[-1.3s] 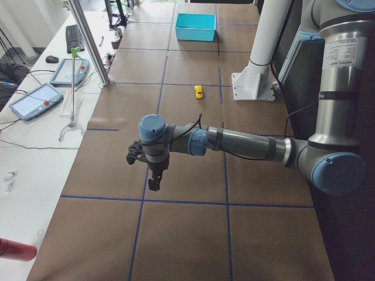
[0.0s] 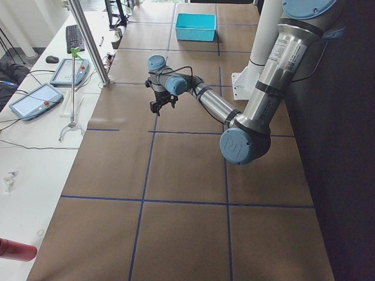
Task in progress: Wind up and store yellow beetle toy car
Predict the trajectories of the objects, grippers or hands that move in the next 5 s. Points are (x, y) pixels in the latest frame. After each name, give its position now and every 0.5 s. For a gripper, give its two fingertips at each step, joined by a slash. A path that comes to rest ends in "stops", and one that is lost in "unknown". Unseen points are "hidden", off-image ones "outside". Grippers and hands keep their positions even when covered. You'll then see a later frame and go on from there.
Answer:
yellow beetle toy car: hidden hidden (199, 91) (199, 91) (199, 91) (199, 91) (199, 91) (199, 91) (199, 91) (194, 88) (188, 84)
robot's left gripper: (159, 115)/(173, 108) (166, 95)/(179, 90) (180, 77)/(193, 74) (186, 75)/(199, 72) (187, 78)/(200, 78) (190, 84)/(203, 83) (192, 86)/(205, 85) (192, 88)/(205, 86) (194, 89)/(202, 88) (192, 84)/(199, 84) (185, 80)/(192, 80)

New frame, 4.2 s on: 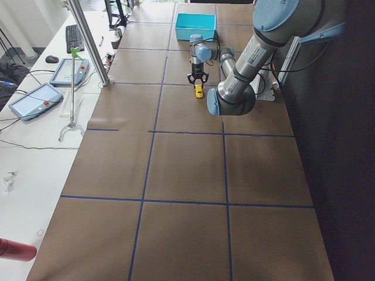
yellow beetle toy car: (199, 91) (192, 87) (188, 83) (187, 82) (187, 81) (186, 80) (185, 81) (186, 83) (186, 84) (187, 87) (187, 90)
robot's left gripper: (195, 88)/(202, 88) (190, 82)/(197, 82) (183, 79)/(190, 79) (184, 76)/(191, 76) (185, 76)/(192, 76) (183, 76)/(189, 76) (183, 77)/(189, 77) (183, 79)/(190, 79) (183, 81)/(190, 81) (184, 83)/(191, 83) (184, 86)/(191, 86)

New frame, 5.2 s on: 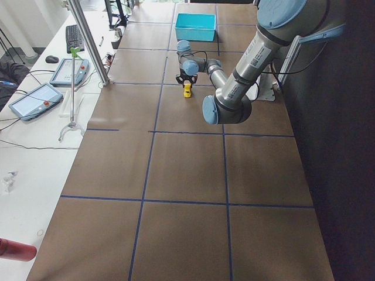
yellow beetle toy car: (187, 91) (187, 93) (187, 95) (187, 94) (188, 87) (189, 68) (191, 50) (191, 43) stops
robot's left gripper: (184, 87)/(191, 87) (184, 89)/(191, 89) (184, 91)/(191, 91) (184, 92)/(191, 92) (182, 91)/(194, 91) (181, 93)/(194, 93) (177, 99)/(190, 97) (165, 106)/(179, 104) (154, 118)/(168, 115) (145, 145)/(160, 137) (152, 190)/(162, 173)

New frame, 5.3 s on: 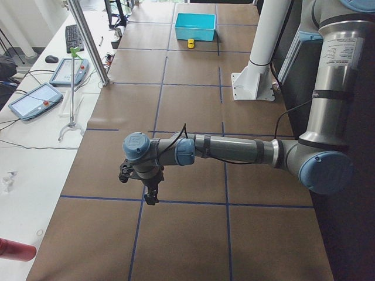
robot's right gripper: outside outside outside outside outside outside outside (188, 8)/(180, 3) (192, 23)/(182, 20) (196, 31)/(185, 29) (196, 38)/(186, 36)

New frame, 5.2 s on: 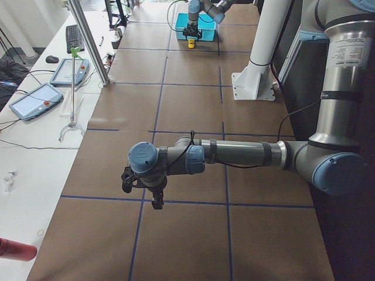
yellow beetle toy car: (191, 43) (191, 43) (191, 43) (191, 41) (192, 33) (194, 20) (194, 22) (194, 23) (195, 25) (195, 27) (195, 28)
robot's right gripper: (196, 40)/(185, 38) (195, 41)/(185, 39) (194, 41)/(186, 40) (192, 41)/(187, 40) (194, 30)/(188, 29) (195, 18)/(190, 17) (197, 18)/(192, 17) (196, 21)/(191, 20) (195, 24)/(190, 24) stops

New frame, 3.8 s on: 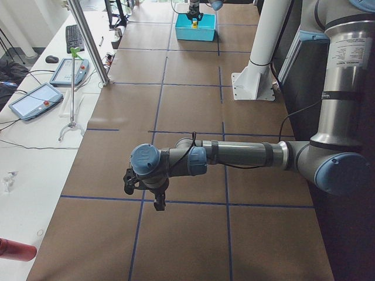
robot's right gripper: (195, 23)/(191, 22) (194, 26)/(190, 25) (195, 26)/(190, 26) (195, 26)/(189, 26) (197, 23)/(189, 23) (198, 10)/(190, 8) outside outside outside outside outside

